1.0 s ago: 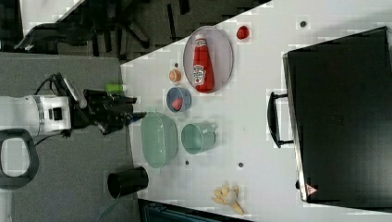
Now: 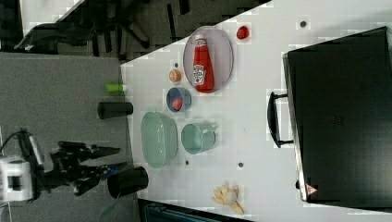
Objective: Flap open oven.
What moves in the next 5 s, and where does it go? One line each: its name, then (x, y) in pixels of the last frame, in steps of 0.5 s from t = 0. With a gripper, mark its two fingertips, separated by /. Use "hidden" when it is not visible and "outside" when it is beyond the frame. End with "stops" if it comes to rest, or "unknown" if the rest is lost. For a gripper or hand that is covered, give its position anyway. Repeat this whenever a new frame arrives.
blue oven door with black handle: (290, 119) (290, 119) (290, 119) (290, 119) (290, 119) (290, 119) (290, 119) (288, 119) (285, 118) (280, 118) (276, 117)
black robot gripper: (120, 150)/(127, 164) (146, 149)/(151, 159) (179, 146)/(183, 151) (221, 139)/(225, 141) (262, 132)/(267, 132) (284, 127)/(289, 126) (286, 125)/(291, 123) (282, 123)/(287, 122) (275, 123)/(280, 122) (267, 123)/(271, 123) (259, 124)/(263, 123)

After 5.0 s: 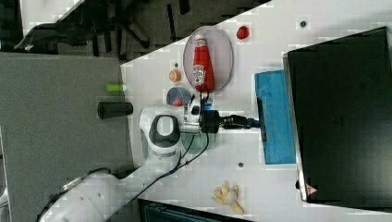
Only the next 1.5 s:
black robot gripper: (259, 124)/(263, 123) (258, 124)/(261, 123) (234, 115)/(238, 117) (203, 104)/(206, 107)

